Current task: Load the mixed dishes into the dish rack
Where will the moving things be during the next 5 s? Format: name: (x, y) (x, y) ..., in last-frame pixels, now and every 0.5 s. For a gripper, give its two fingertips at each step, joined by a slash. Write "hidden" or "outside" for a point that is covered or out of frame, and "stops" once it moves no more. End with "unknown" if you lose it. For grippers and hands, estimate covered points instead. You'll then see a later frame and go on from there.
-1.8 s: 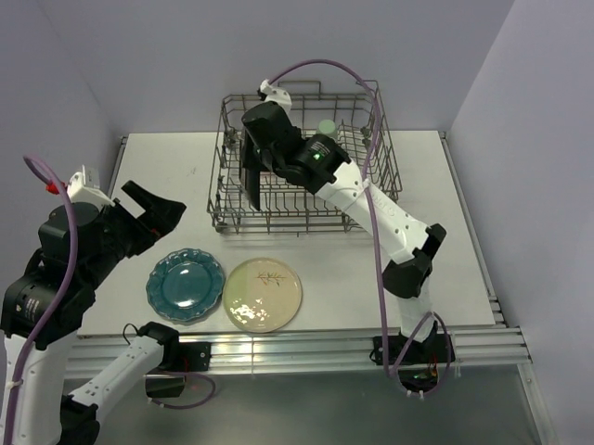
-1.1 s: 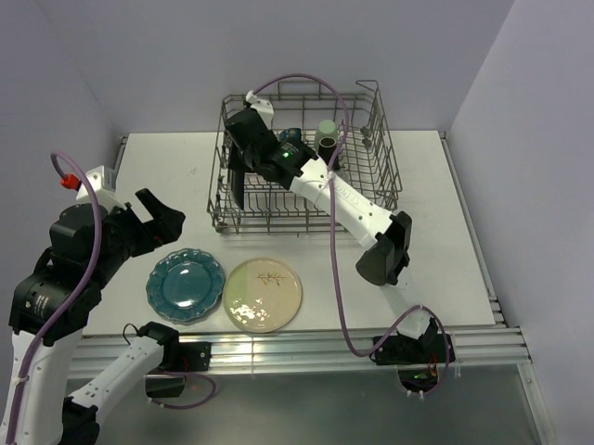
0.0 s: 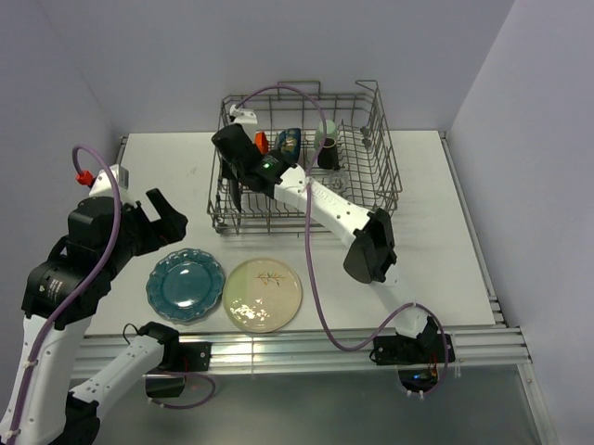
dark patterned plate: (235, 175) (233, 183) (235, 191) (234, 191) (234, 191) (234, 191) (234, 191) (235, 180) (236, 174) stops
robot's left gripper: (149, 228)/(184, 217) (151, 234)/(186, 220) (153, 236)/(187, 222) (154, 239)/(189, 225) (179, 267)/(210, 252) (197, 286)/(224, 266) (222, 273)/(233, 263) (224, 254)/(235, 243) (216, 254)/(227, 242) (208, 287)/(222, 273) (207, 304)/(223, 289)
robot's right gripper: (225, 167)/(229, 167) (224, 175)/(228, 174) (215, 190)/(237, 190) (208, 192)/(241, 188) (211, 178)/(247, 173) (284, 238)/(318, 229) (306, 276)/(309, 276) (298, 308)/(315, 307) (289, 305)/(307, 307) (294, 303)/(298, 304) (301, 302)/(301, 302)

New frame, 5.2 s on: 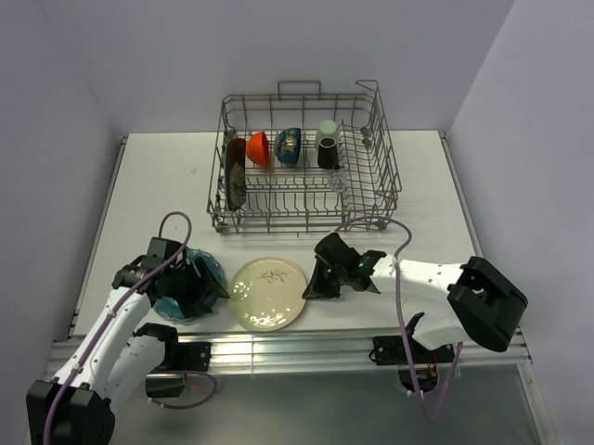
cream and green plate: (268, 294) (265, 291) (263, 289) (264, 287) (271, 282) (271, 282) (272, 285) (272, 285) hidden hidden (276, 152)
robot's left gripper: (211, 309)/(228, 295) (226, 314)/(240, 298) (232, 312)/(246, 294) (239, 304)/(245, 294) (247, 290)/(248, 288) (246, 288)/(248, 285) (248, 292)/(250, 289) (250, 286)/(252, 283) (238, 274)/(254, 252) (192, 237)/(209, 214) (193, 255)/(211, 231)
robot's right gripper: (304, 296)/(304, 296) (300, 296)/(300, 296) (296, 298)/(296, 298) (298, 298)/(298, 298) (297, 296)/(308, 300) (270, 306)/(296, 286) (260, 326)/(279, 296) (267, 295)/(269, 292) (278, 294)/(281, 291) (288, 221)/(293, 220) (279, 144)/(284, 146)

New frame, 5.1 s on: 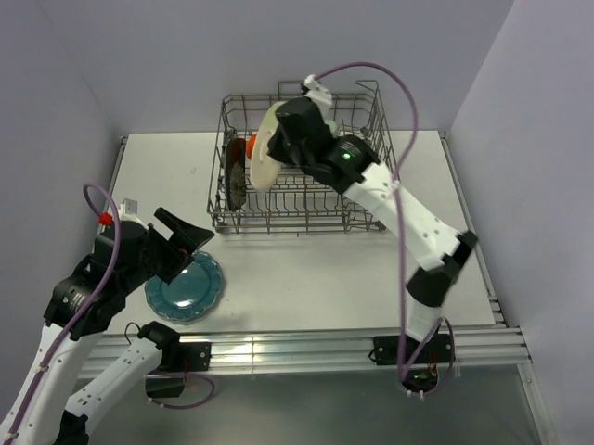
cream and green plate: (268, 146) (253, 163) (256, 164) (256, 169) (253, 179) (251, 180) stops
robot's left gripper: (192, 256)/(211, 232) (184, 263)/(205, 240) (186, 260)/(210, 239) (186, 255)/(211, 235) (184, 251)/(210, 231) (186, 251)/(213, 230) (192, 258)/(217, 235) (202, 253)/(225, 229) (200, 253)/(223, 229) (207, 253)/(228, 228) (215, 251)/(227, 227)
robot's right gripper: (270, 143)/(274, 144) (253, 153)/(257, 154) (256, 154)/(260, 154) (254, 160)/(259, 161) (249, 178)/(254, 178) (233, 172)/(262, 172) (256, 176)/(288, 175) (250, 216)/(281, 208) (248, 256)/(274, 244) (225, 287)/(248, 275) (249, 303)/(251, 302)

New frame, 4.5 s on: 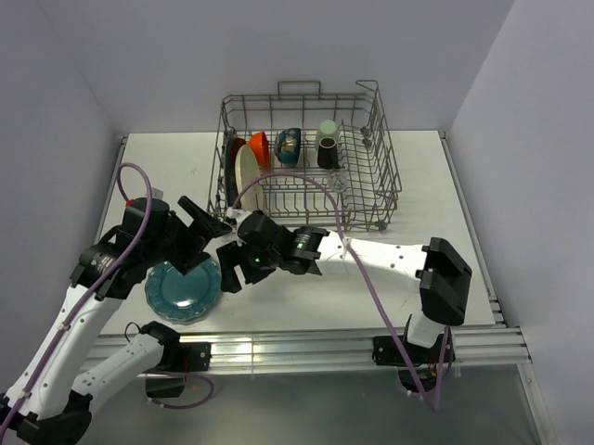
teal scalloped plate: (184, 286) (184, 286) (184, 286) (184, 286) (184, 286) (205, 284) (258, 279) (280, 283) (270, 275) (263, 269) (263, 254)
robot's left gripper: (208, 253)/(229, 228) (216, 251)/(227, 228) (207, 242)/(223, 217) (205, 249)/(221, 224) (201, 252)/(217, 227) (201, 260)/(219, 235) (218, 285)/(238, 261) (221, 306)/(240, 283) (233, 298)/(251, 276) (246, 282)/(252, 272) (247, 266)/(249, 261)
robot's right gripper: (223, 288)/(245, 276) (251, 302)/(251, 302) (223, 302)/(247, 296) (207, 300)/(225, 301) (206, 295)/(215, 298) (232, 292)/(232, 292) (283, 293)/(283, 293) (302, 296)/(303, 296) (292, 285)/(292, 285) (285, 283)/(285, 283) (271, 259)/(290, 278)

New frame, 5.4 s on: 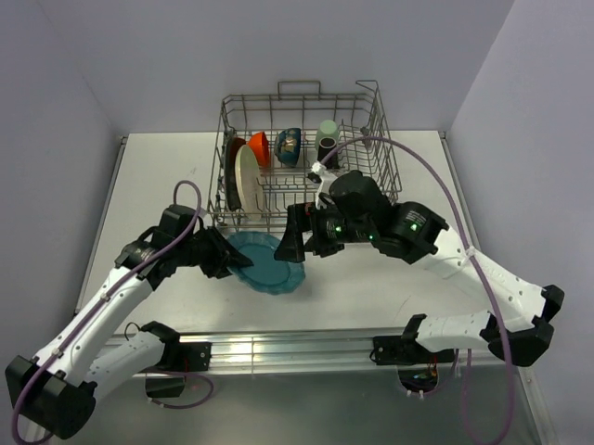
teal scalloped plate: (265, 262) (265, 268) (265, 269) (269, 266) hidden hidden (275, 172) (269, 175) (266, 178) (263, 181) (261, 184)
robot's left gripper: (247, 266)/(250, 262) (245, 273)/(248, 269) (248, 273)/(252, 269) (252, 271)/(255, 266) (225, 220)/(238, 197) (209, 232)/(219, 208) (198, 246)/(205, 222) (200, 251)/(209, 226) (203, 252)/(213, 226) (202, 255)/(211, 229) (205, 257)/(215, 231)
robot's right gripper: (276, 256)/(303, 249) (254, 300)/(280, 269) (252, 311)/(272, 277) (262, 283)/(264, 280) (254, 248)/(259, 243) (306, 152)/(312, 152) (267, 162)/(273, 163) (264, 166)/(269, 168) (261, 169)/(266, 169) (245, 174)/(274, 176) (243, 171)/(275, 170)

